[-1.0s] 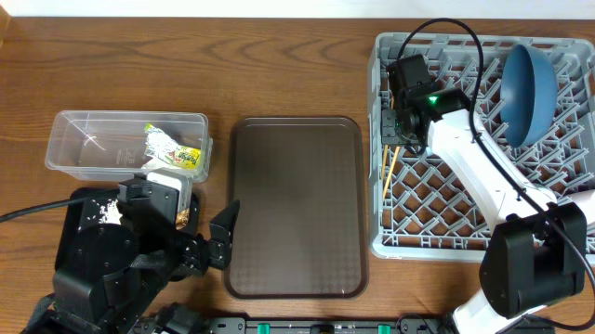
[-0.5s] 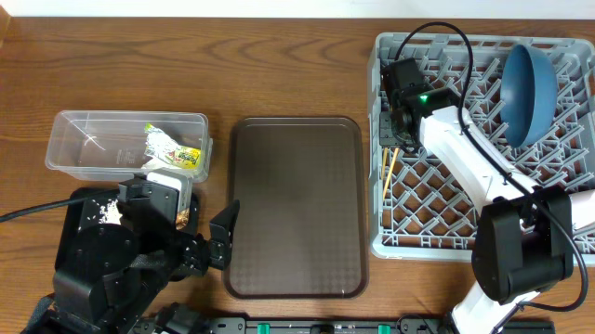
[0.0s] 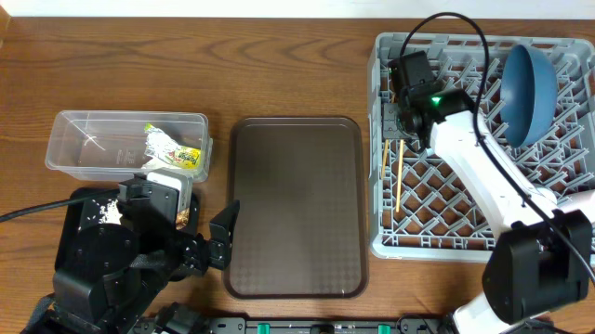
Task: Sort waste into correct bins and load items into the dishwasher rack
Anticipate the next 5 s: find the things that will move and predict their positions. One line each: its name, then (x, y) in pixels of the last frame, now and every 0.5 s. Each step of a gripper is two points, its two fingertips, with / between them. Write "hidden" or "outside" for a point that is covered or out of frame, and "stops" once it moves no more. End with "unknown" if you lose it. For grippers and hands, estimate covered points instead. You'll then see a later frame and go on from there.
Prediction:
robot's left gripper: (179, 184)/(238, 203) (179, 184)/(238, 203) (179, 184)/(238, 203) (179, 184)/(238, 203) (179, 184)/(238, 203) (179, 184)/(238, 203) (179, 184)/(238, 203) (179, 184)/(238, 203) (179, 184)/(238, 203) (171, 185)/(230, 200) (155, 179)/(213, 185)
robot's right gripper: (403, 122)/(403, 122) (384, 126)/(407, 125) (353, 134)/(408, 111) (424, 171)/(491, 149) (485, 160)/(558, 162) (447, 195)/(504, 193) (432, 191)/(483, 187) (428, 192)/(478, 186) stops

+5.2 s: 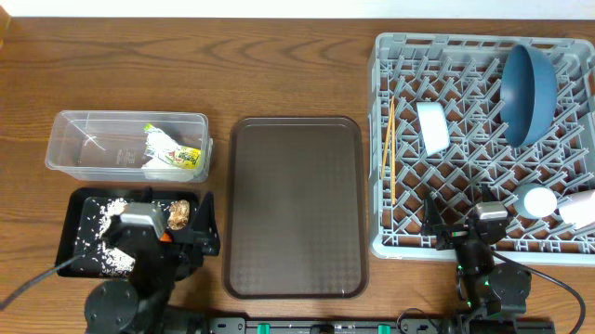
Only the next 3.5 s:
robot's left gripper: (152, 191)/(209, 196) (158, 197)/(211, 201) (176, 191)/(224, 194) stops

